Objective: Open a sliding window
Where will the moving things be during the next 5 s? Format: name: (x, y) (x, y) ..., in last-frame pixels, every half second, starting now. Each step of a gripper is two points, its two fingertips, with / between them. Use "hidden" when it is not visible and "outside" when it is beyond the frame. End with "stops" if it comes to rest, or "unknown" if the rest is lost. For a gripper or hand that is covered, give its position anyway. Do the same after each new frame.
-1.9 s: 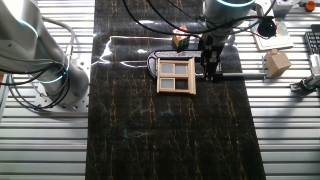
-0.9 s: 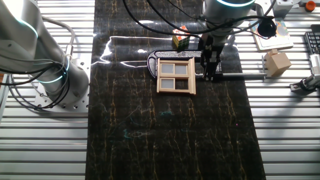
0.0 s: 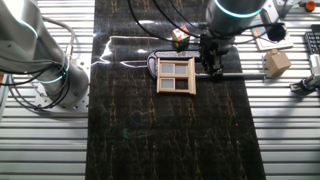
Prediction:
gripper: (202, 58)/(206, 72) (203, 65)/(204, 66) (202, 64)/(202, 64) (198, 58)/(198, 58) stops

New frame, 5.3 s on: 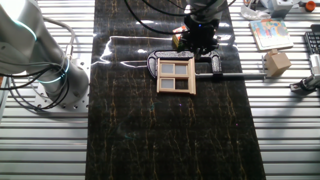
gripper: (198, 56)/(198, 56) (192, 56)/(192, 56) (186, 59)/(186, 59) (180, 61)/(180, 61) (175, 63)/(175, 63) (174, 66)/(174, 66) (174, 68)/(174, 68) stops

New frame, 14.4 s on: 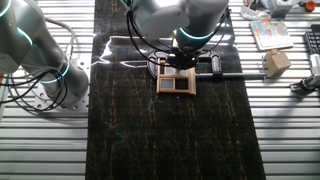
gripper: (179, 71)/(179, 71) (178, 71)/(178, 71) (177, 71)/(177, 71) (176, 71)/(176, 71) (177, 71)/(177, 71) (179, 71)/(179, 71) (180, 71)/(180, 71) (181, 70)/(181, 70) (175, 69)/(175, 69) (169, 70)/(169, 70) (167, 70)/(167, 70)

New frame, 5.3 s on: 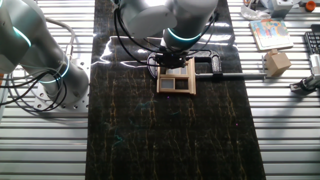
wooden sliding window sash with frosted pane: (173, 69) (173, 69) (174, 69) (175, 69) (176, 69) (177, 69) (178, 69) stops

